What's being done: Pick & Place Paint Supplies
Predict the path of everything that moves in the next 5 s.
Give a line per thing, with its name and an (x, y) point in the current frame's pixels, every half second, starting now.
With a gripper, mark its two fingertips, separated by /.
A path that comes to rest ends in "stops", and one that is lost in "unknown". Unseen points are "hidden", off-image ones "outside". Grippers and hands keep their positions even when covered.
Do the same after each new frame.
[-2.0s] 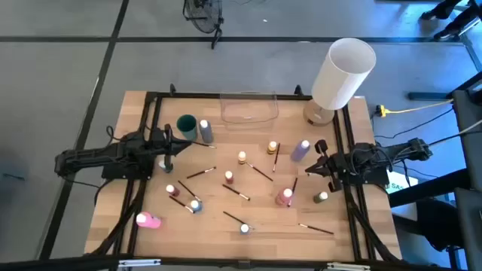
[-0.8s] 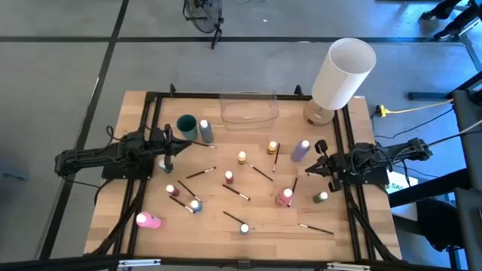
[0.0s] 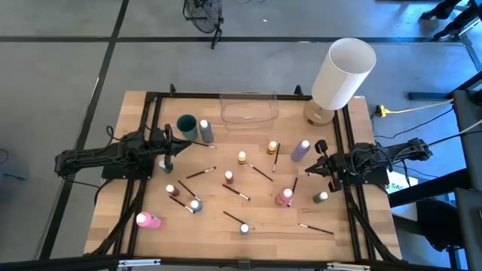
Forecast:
robot's left gripper: (192, 143)/(192, 143) (192, 143)/(192, 143) (192, 143)/(192, 143) (192, 143)/(192, 143) (192, 142)/(192, 142) (192, 142)/(192, 142) (191, 140)/(191, 141) (183, 126)/(185, 135) (184, 131)/(185, 141) (184, 126)/(185, 135) (182, 124)/(183, 133)
robot's right gripper: (306, 171)/(306, 171) (306, 171)/(306, 171) (305, 170)/(305, 170) (306, 169)/(306, 169) (307, 165)/(305, 159) (308, 170)/(304, 156) (308, 170)/(305, 155) (306, 165)/(305, 150) (310, 152)/(312, 138) (308, 150)/(311, 137) (302, 148)/(308, 137)

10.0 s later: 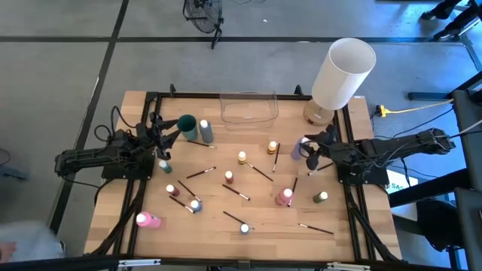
purple paint bottle with white cap: (300, 149) (300, 149) (299, 145) (299, 141) (298, 138) (296, 136) (291, 136) (285, 138) (276, 139) (274, 139) (269, 138)
robot's left gripper: (179, 121)/(182, 130) (180, 121)/(182, 130) (180, 121)/(182, 130) (184, 130)/(185, 140) (192, 130)/(193, 143) (193, 122)/(195, 136) (194, 123)/(195, 137) (195, 123)/(197, 137) (210, 124)/(212, 138) (212, 129)/(212, 144) (212, 127)/(212, 145)
robot's right gripper: (300, 144)/(305, 136) (299, 144)/(302, 139) (298, 141)/(301, 137) (299, 136)/(302, 131) (297, 134)/(299, 129) (295, 131)/(298, 126) (295, 131)/(298, 125) (290, 133)/(292, 127) (280, 138)/(281, 131) (277, 138)/(279, 132) (273, 139)/(275, 132)

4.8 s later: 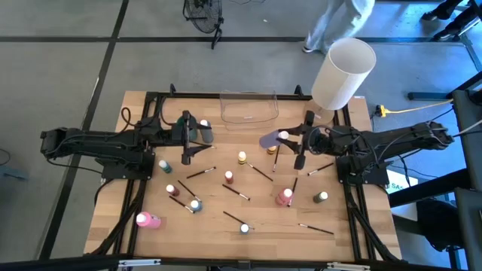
purple paint bottle with white cap: (273, 139) (264, 135) (260, 135) (255, 135) (250, 134) (247, 134) (247, 133) (248, 133) (248, 130) (241, 120) (243, 126)
robot's left gripper: (212, 129)/(212, 145) (211, 127)/(210, 146) (234, 125)/(233, 143) (244, 126)/(243, 144) (245, 124)/(245, 142) (247, 123)/(248, 140) (251, 121)/(252, 138) (253, 127)/(254, 138) (253, 126)/(254, 137) (241, 109)/(244, 120) (246, 120)/(246, 131)
robot's right gripper: (277, 138)/(279, 131) (269, 137)/(271, 130) (261, 138)/(262, 131) (257, 138)/(259, 131) (255, 136)/(256, 129) (251, 133)/(253, 126) (251, 133)/(253, 126) (251, 134)/(252, 128) (253, 130)/(260, 114) (254, 146)/(264, 124) (253, 156)/(259, 132)

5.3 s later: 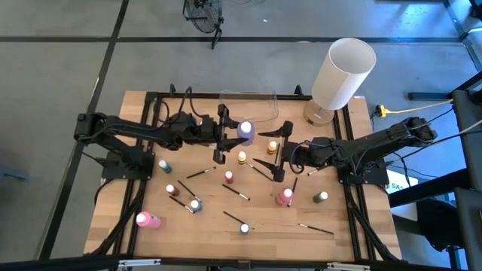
purple paint bottle with white cap: (246, 132) (244, 141) (246, 145) (246, 143) (246, 144) (250, 145) stops
robot's left gripper: (248, 125)/(248, 137) (248, 134)/(246, 146) (249, 138)/(247, 150) (249, 137)/(247, 149) (249, 138)/(247, 150) (254, 140)/(253, 151) (254, 138)/(252, 150) stops
robot's right gripper: (253, 158)/(258, 134) (253, 168)/(255, 142) (254, 167)/(255, 141) (252, 165)/(255, 141) (250, 155)/(257, 132) (248, 157)/(254, 135) (248, 156)/(253, 137) (248, 154)/(251, 138) (243, 155)/(246, 139) stops

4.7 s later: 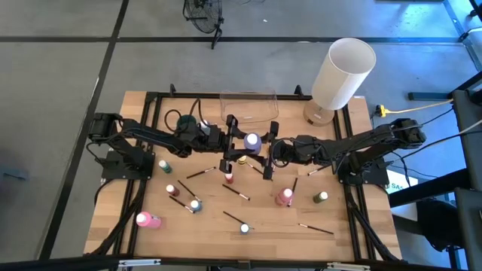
robot's left gripper: (255, 137)/(254, 149) (256, 136)/(255, 148) (256, 138)/(254, 149) (256, 138)/(254, 151) (255, 137)/(253, 155) (248, 134)/(246, 153) (251, 133)/(248, 152) (253, 132)/(251, 150) (256, 128)/(254, 146) stops

